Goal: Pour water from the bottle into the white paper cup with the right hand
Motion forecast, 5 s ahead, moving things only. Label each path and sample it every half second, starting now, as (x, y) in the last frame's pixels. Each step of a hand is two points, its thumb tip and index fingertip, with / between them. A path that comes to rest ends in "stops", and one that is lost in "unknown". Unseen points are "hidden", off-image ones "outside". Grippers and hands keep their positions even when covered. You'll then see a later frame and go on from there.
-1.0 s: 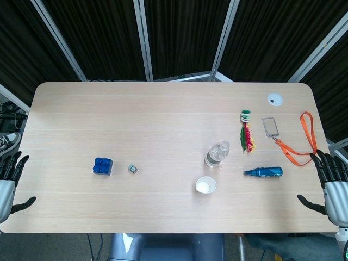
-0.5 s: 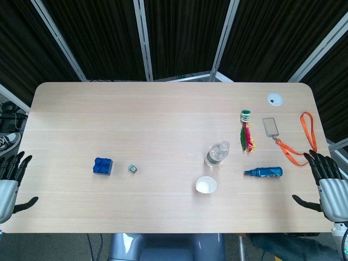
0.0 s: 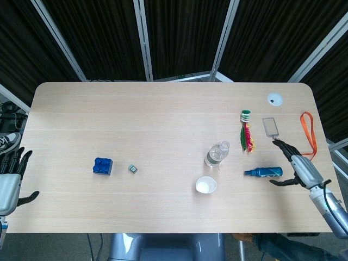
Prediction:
clear plastic water bottle: (217, 154) (217, 154) (217, 154) (217, 154) (219, 150) (229, 149) (245, 160) (245, 165) (243, 165) (243, 163) (242, 162)
right robot hand: (270, 181)/(273, 142) (232, 176)/(229, 139) (219, 169)/(217, 134) (212, 164)/(211, 135) (210, 158)/(212, 141) (219, 156)/(221, 141) (237, 168)/(236, 150) (242, 174)/(236, 154) (238, 173)/(231, 154) (235, 172)/(228, 154) (234, 171)/(227, 154)

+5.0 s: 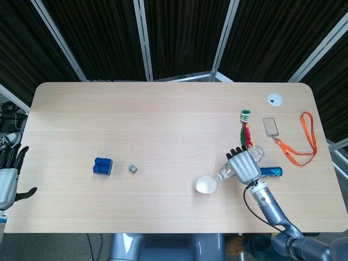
clear plastic water bottle: (242, 162) (240, 162) (241, 160) (242, 160) (238, 161) (231, 159) (227, 154) stops
right robot hand: (234, 171)/(227, 154) (233, 171)/(225, 155) (233, 170)/(226, 153) (234, 169)/(226, 153) (231, 170)/(225, 152) (222, 166)/(223, 149) (217, 159)/(221, 144) (216, 157)/(220, 143) (217, 159)/(222, 142) (219, 164)/(226, 131) (234, 171)/(236, 136)

